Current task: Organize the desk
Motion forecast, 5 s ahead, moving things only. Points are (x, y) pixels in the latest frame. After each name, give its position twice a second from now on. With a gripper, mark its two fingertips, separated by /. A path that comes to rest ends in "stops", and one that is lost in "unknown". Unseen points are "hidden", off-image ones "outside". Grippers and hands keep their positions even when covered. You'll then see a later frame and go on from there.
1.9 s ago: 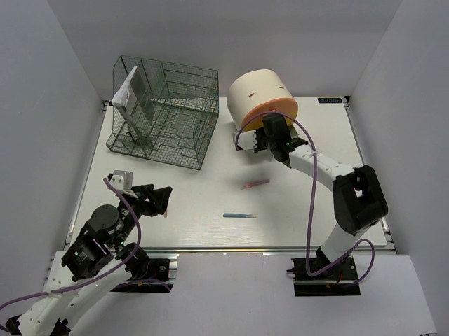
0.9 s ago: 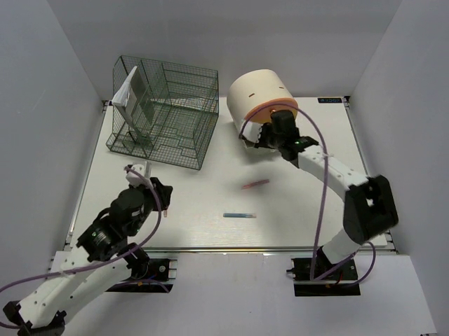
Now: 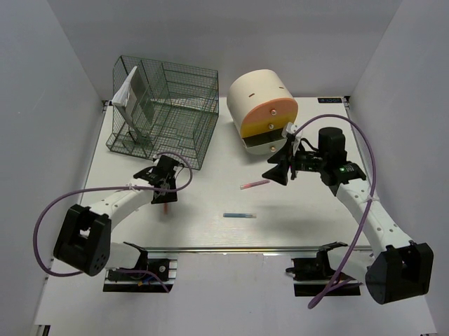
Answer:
orange pen: (166, 204) (167, 202) (187, 198) (237, 176) (265, 135) hidden hidden hidden hidden hidden hidden
robot's left gripper: (160, 201)/(170, 199) (166, 200)/(167, 200) (189, 194)/(191, 194) (243, 170)/(244, 171) (261, 138)/(262, 139) (266, 125)/(267, 126) (260, 126)/(266, 133) (252, 127)/(253, 127) (205, 170)/(218, 183) (190, 163)/(205, 176) (185, 161)/(202, 173)
robot's right gripper: (262, 174)/(267, 161) (267, 172)/(272, 159) (277, 161)/(277, 161) (295, 150)/(295, 150) (302, 151)/(302, 151) (301, 152)/(301, 152) (299, 156)/(302, 153) (278, 177)/(282, 163) (260, 194)/(258, 180) (258, 189)/(255, 178) (260, 185)/(259, 184)

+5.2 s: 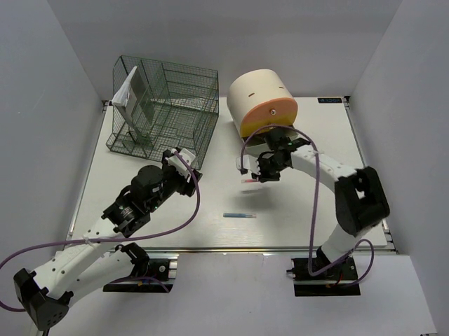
blue pen: (240, 216) (240, 216) (240, 216) (240, 216) hidden hidden (245, 194) hidden hidden hidden hidden
robot's left gripper: (185, 161)/(202, 173) (194, 165)/(208, 179) (207, 174)/(218, 189) (233, 210)/(235, 216) (243, 211)/(248, 225) (248, 215)/(249, 218) (250, 197)/(250, 199) (268, 134)/(269, 136) (272, 127)/(273, 128) (267, 124)/(271, 133) (244, 133)/(244, 133)
robot's right gripper: (261, 181)/(261, 179) (274, 141)/(274, 139) (274, 133)/(274, 127) (288, 127)/(288, 127) (283, 160)/(292, 153) (289, 162)/(296, 153) (299, 155)/(299, 155) (305, 153)/(305, 153) (304, 155)/(304, 155) (302, 156)/(302, 156) (296, 159)/(296, 159)

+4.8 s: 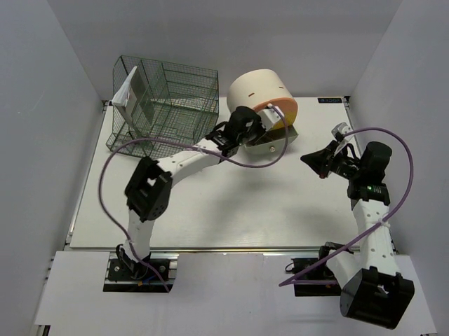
robot's left gripper: (263, 126)/(263, 126) (222, 172)/(224, 176) (199, 186)/(207, 198) (195, 183)/(205, 196) (194, 182)/(204, 195) (195, 183)/(205, 195) (194, 182)/(204, 194) (194, 182)/(204, 194) (194, 182)/(204, 194) (194, 182)/(204, 194) (190, 179)/(207, 198)
robot's right gripper: (301, 156)/(301, 156) (289, 163)/(289, 163) (283, 158)/(283, 158) (282, 153)/(283, 150) (280, 150)/(282, 136) (277, 150)/(281, 131) (269, 150)/(272, 131) (264, 151)/(268, 132) (261, 149)/(266, 130) (261, 152)/(268, 133) (267, 158)/(283, 143)

